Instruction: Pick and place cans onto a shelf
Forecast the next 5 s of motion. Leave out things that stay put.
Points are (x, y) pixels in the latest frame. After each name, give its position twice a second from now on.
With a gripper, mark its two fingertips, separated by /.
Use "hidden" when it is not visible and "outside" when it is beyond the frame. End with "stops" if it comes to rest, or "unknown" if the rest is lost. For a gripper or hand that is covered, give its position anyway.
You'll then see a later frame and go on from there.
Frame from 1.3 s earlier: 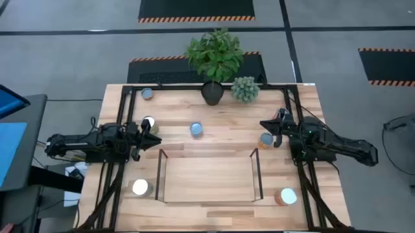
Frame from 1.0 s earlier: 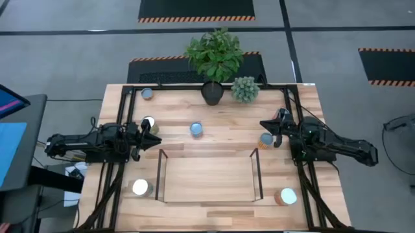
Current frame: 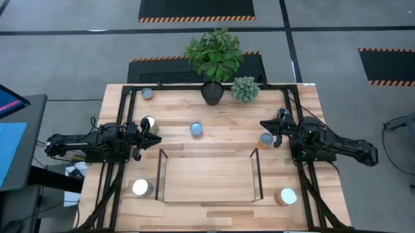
grey can with white lid: (143, 188) (143, 188) (143, 188) (143, 188) (143, 188) (143, 188) (143, 188) (143, 188) (143, 187) (152, 175) (154, 173)
robot's left gripper: (162, 139)/(162, 141) (162, 131)/(162, 132) (162, 129)/(162, 131) (149, 108)/(149, 109) (146, 121)/(146, 121) (144, 159)/(144, 159) (137, 185)/(137, 185) (134, 208)/(134, 208) (141, 203)/(141, 203) (146, 177)/(146, 177) (158, 188)/(158, 188)
robot's right gripper: (259, 123)/(260, 122) (260, 123)/(260, 121) (262, 119)/(262, 118) (272, 108)/(272, 106) (272, 107)/(273, 105) (267, 110)/(267, 109) stops

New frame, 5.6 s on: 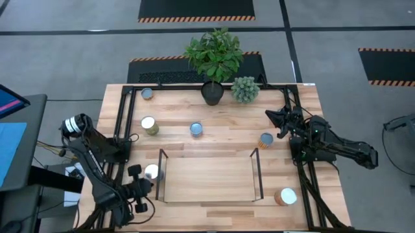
grey can with white lid: (154, 173) (150, 157) (147, 142) (146, 138) (146, 138) (151, 138) (172, 134) stops
green can: (150, 126) (150, 126) (150, 126) (150, 126) (150, 126) (150, 126) hidden hidden hidden (153, 125) (160, 126)
robot's left gripper: (153, 184)/(153, 184) (146, 169)/(146, 169) (148, 158)/(148, 158) (146, 123)/(146, 123) (136, 114)/(136, 114) (128, 137)/(128, 137) (155, 130)/(155, 130) (134, 120)/(134, 120) (137, 119)/(137, 119) (148, 119)/(148, 119) (147, 113)/(147, 113)
robot's right gripper: (265, 111)/(266, 110) (265, 114)/(265, 113) (264, 116)/(264, 115) (263, 117)/(263, 116) (260, 121)/(261, 119) stops

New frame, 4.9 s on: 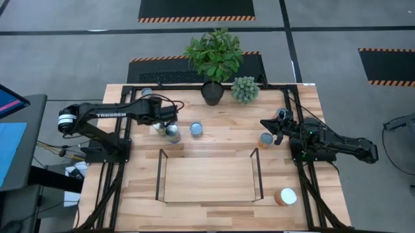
green can: (160, 126) hidden hidden (187, 122) stops
small flat tin: (147, 94) (147, 94) (147, 94) (147, 94) hidden hidden (147, 94) (147, 94) (147, 94) (149, 96) (159, 107)
robot's left gripper: (156, 114)/(156, 114) (149, 122)/(149, 122) (178, 122)/(178, 122) (156, 101)/(156, 101) (148, 98)/(148, 98) (151, 100)/(151, 100) (142, 91)/(142, 91) (143, 84)/(143, 84) (146, 91)/(146, 91) (144, 94)/(144, 94) (147, 96)/(147, 96)

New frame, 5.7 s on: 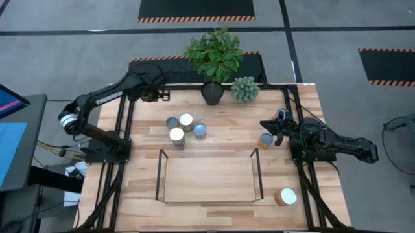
robot's left gripper: (154, 98)/(154, 98) (176, 116)/(176, 116) (174, 135)/(174, 135) (169, 156)/(169, 156) (156, 166)/(156, 166) (153, 166)/(153, 166) stops
robot's right gripper: (260, 122)/(260, 121) (267, 116)/(267, 115) (283, 106)/(283, 103) (225, 113)/(225, 111) (200, 130)/(199, 128) (184, 135)/(184, 132) (200, 135)/(198, 130) (202, 139)/(199, 130) (201, 138)/(199, 130) (202, 141)/(201, 134) (202, 136)/(202, 136)

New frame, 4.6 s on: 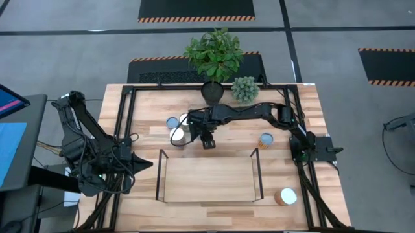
robot's left gripper: (153, 164)/(153, 164) (153, 164)/(153, 164) (153, 164)/(153, 164) (153, 164)/(153, 164) (153, 164)/(153, 164) (153, 164)/(153, 164) (153, 161)/(153, 161) (153, 155)/(153, 155) (155, 152)/(155, 152) stops
robot's right gripper: (202, 140)/(201, 133) (203, 137)/(203, 136) (206, 149)/(206, 149) (212, 166)/(212, 165) (214, 174)/(214, 171) (217, 172)/(218, 169) (240, 130)/(242, 127) (269, 107)/(272, 105) (274, 114)/(277, 112) (275, 112)/(281, 109) (276, 117)/(285, 114)

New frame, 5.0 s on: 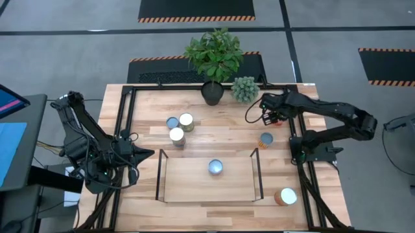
red can: (280, 117) (269, 116) (257, 115) (246, 113) (210, 135) (195, 156) (196, 164) (201, 168) stops
robot's right gripper: (276, 117)/(285, 114) (273, 118)/(280, 116) (276, 114)/(276, 114) (248, 112)/(249, 111) (213, 137)/(213, 137) (195, 159)/(195, 159) (195, 173)/(195, 173) (200, 176)/(200, 175) (201, 177)/(200, 174) (194, 176)/(193, 173) (182, 152)/(182, 147)

